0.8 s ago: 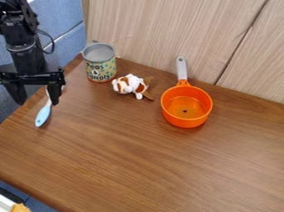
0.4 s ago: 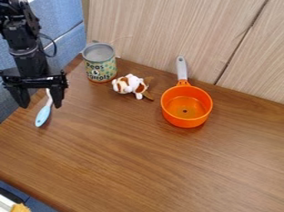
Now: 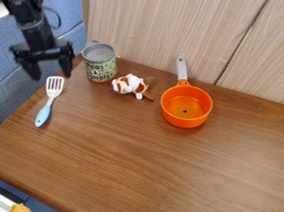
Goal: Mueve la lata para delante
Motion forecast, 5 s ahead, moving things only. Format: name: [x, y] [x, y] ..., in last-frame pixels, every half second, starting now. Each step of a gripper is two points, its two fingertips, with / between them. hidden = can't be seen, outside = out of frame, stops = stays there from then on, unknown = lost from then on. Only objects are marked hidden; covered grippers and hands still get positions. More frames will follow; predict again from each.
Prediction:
peas and carrots can: [100, 62] [100, 62] [100, 62] [101, 64] [103, 66] [101, 75] [97, 90] [94, 111] [92, 130] [89, 141] [90, 141]
black robot gripper: [37, 80]/[68, 77] [55, 55]/[84, 51] [73, 42]/[99, 37] [84, 46]/[111, 43] [91, 61]/[119, 61] [89, 71]/[118, 71] [85, 83]/[115, 84] [82, 101]/[114, 106] [80, 117]/[113, 125] [78, 124]/[112, 132] [82, 120]/[114, 126]

